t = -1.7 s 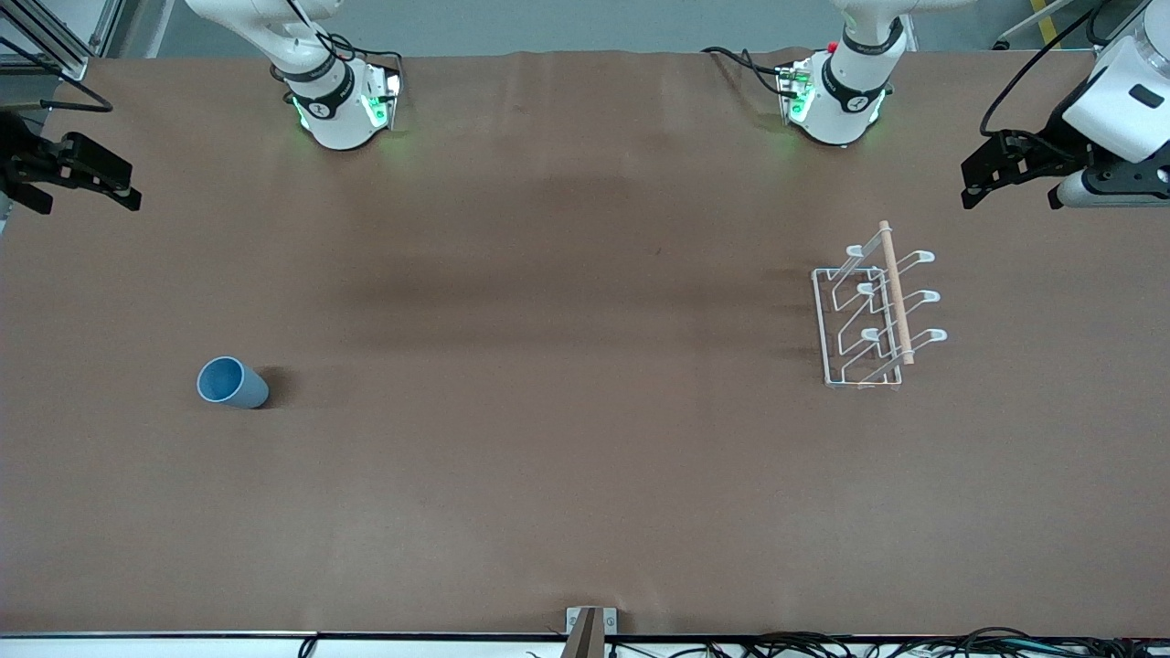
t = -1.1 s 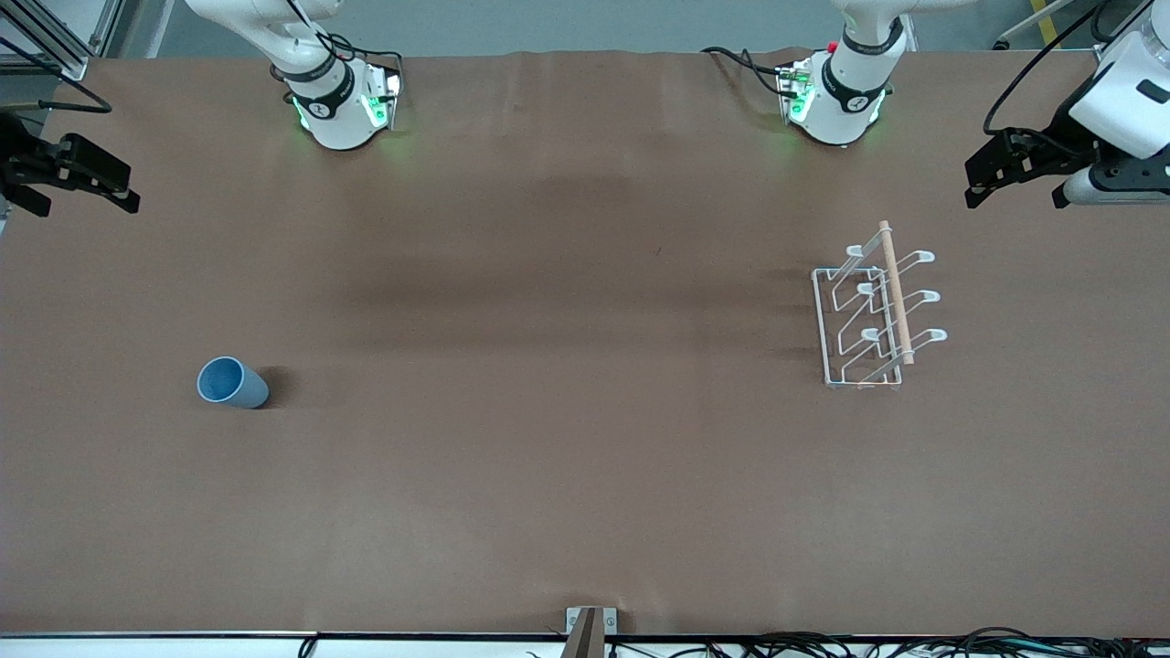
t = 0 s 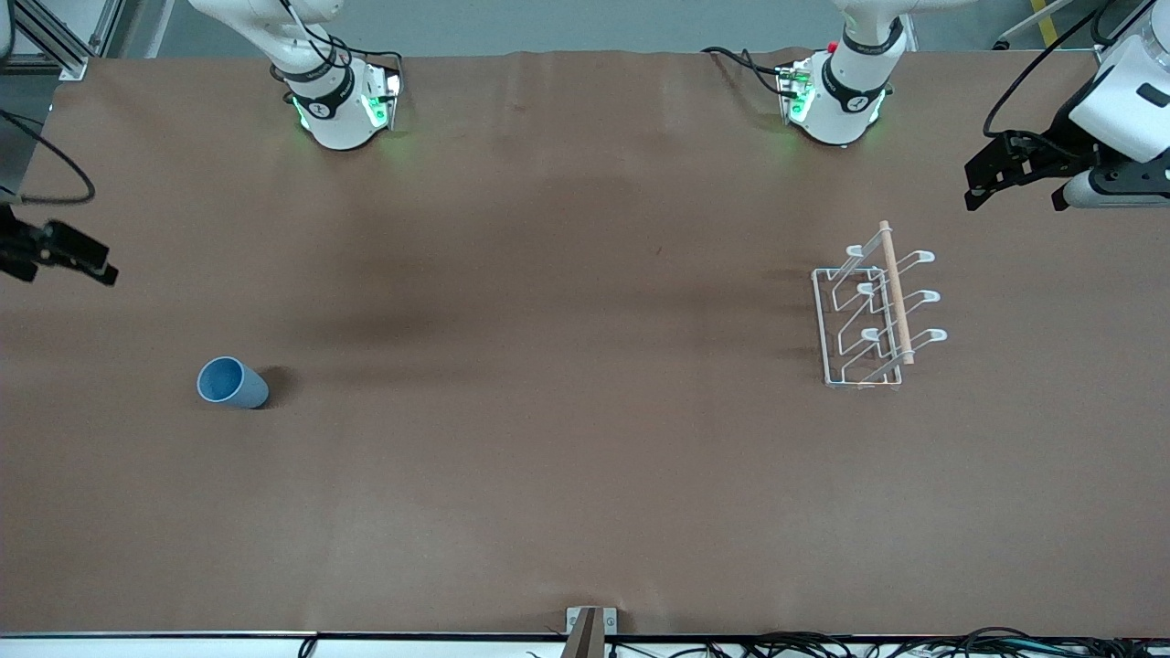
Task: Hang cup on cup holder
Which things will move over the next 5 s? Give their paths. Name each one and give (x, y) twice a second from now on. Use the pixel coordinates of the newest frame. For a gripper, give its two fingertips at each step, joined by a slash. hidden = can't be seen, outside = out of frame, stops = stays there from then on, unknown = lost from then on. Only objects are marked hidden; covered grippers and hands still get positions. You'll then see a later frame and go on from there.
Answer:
blue cup: (232, 382) (232, 382) (232, 382) (232, 382) (234, 381) (247, 364) (274, 319) (392, 247) (486, 193) (525, 181) (548, 187)
robot's left gripper: (971, 205)/(1052, 204) (971, 205)/(1052, 205) (971, 205)/(1051, 205) (969, 201)/(1049, 202) (969, 200)/(1049, 201) (969, 200)/(1048, 201) (969, 199)/(1048, 200) (969, 199)/(1048, 200) (923, 187)/(1002, 195) (760, 142)/(833, 174) (635, 130)/(697, 177)
robot's right gripper: (37, 276)/(112, 280) (104, 354)/(161, 358) (159, 374)/(209, 378) (182, 378)/(226, 382) (208, 382)/(220, 383) (208, 373)/(211, 373) (247, 322)/(250, 322) (375, 252)/(377, 250) (471, 202)/(473, 200) (511, 197)/(512, 195) (532, 201)/(533, 200)

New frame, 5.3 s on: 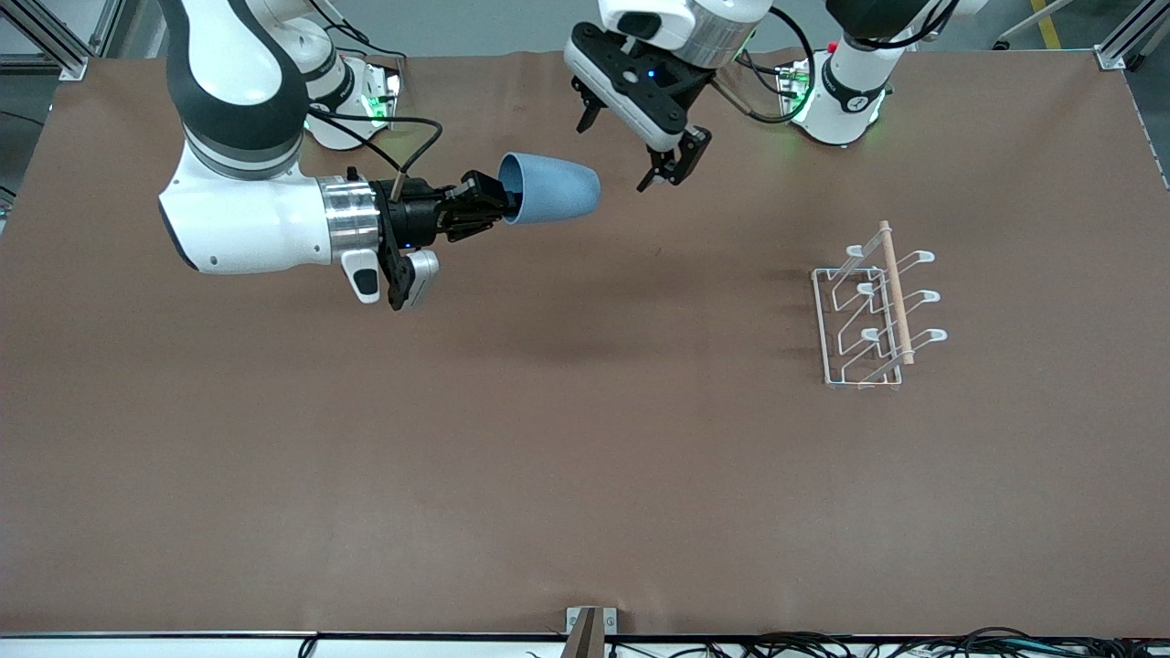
blue cup: (548, 188) (548, 188) (548, 188) (559, 197) (574, 209) (589, 222) (714, 270) (833, 299) (892, 315) (905, 317) (917, 319)
robot's left gripper: (585, 131)/(640, 185) (558, 132)/(602, 191) (554, 150)/(590, 210) (538, 160)/(570, 219) (541, 179)/(565, 227) (580, 203)/(606, 251) (713, 253)/(745, 298) (827, 270)/(858, 316) (909, 294)/(933, 341) (940, 293)/(957, 340) (937, 302)/(945, 349)
robot's right gripper: (532, 202)/(533, 201) (533, 203)/(534, 201) (534, 202)/(536, 200) (535, 201)/(536, 199) (534, 205)/(536, 202) (518, 220)/(535, 197) (374, 293)/(410, 270) (198, 317)/(252, 304) (90, 299)/(163, 284) (53, 257)/(136, 258) (33, 210)/(119, 208)

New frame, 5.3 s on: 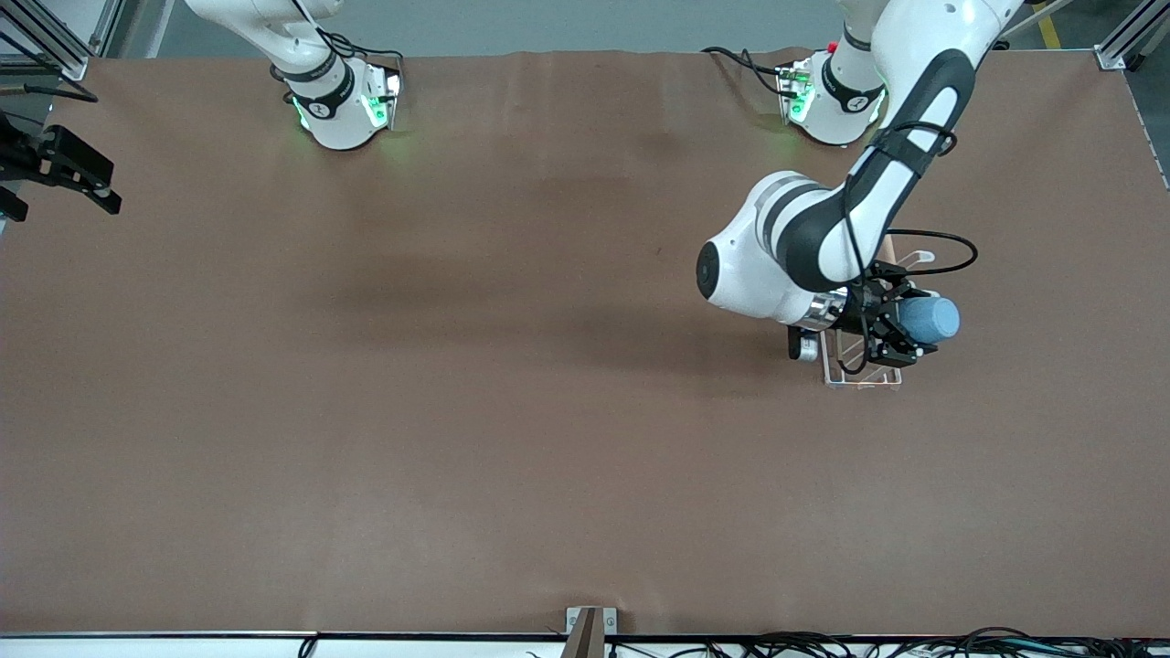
blue cup: (923, 320) (911, 323) (901, 325) (884, 333) (865, 341) (850, 346) stops
robot's left gripper: (929, 300)/(935, 347) (918, 301)/(924, 347) (912, 304)/(917, 349) (900, 308)/(908, 352) (884, 307)/(899, 355) (828, 294)/(872, 326) (794, 299)/(852, 319) (788, 312)/(858, 313) (860, 314)/(939, 305) (950, 259)/(1030, 248) (966, 219)/(1045, 212)

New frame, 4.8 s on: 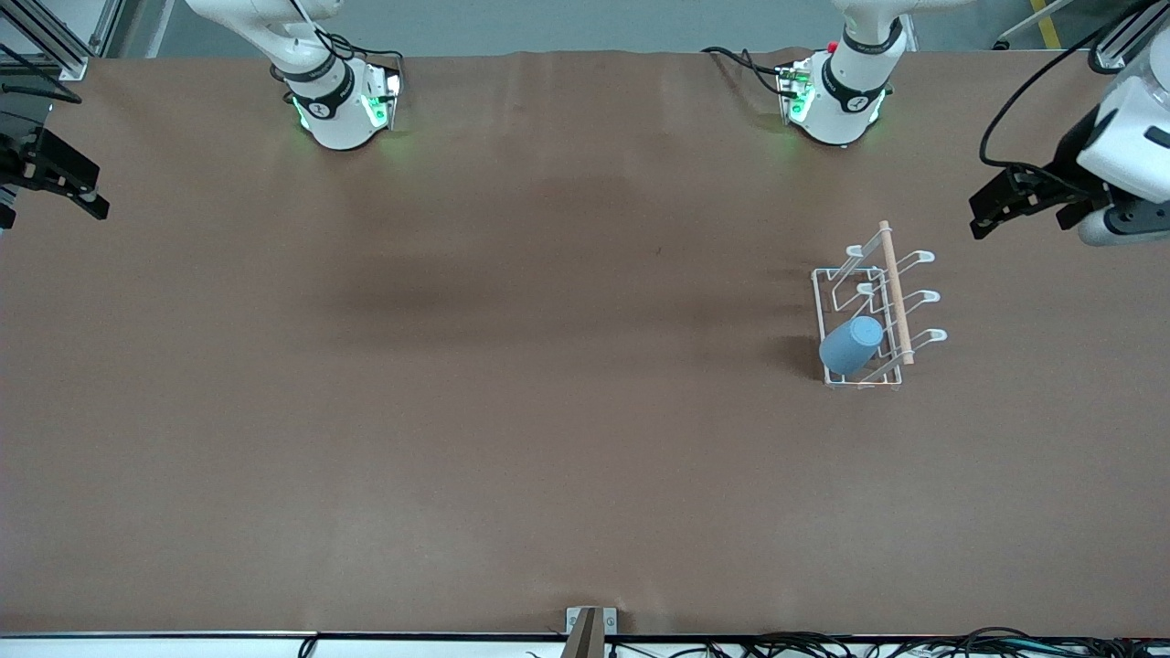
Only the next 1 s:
robot's left gripper: (978, 233)/(1057, 223) (965, 210)/(1046, 206) (967, 210)/(1048, 211)

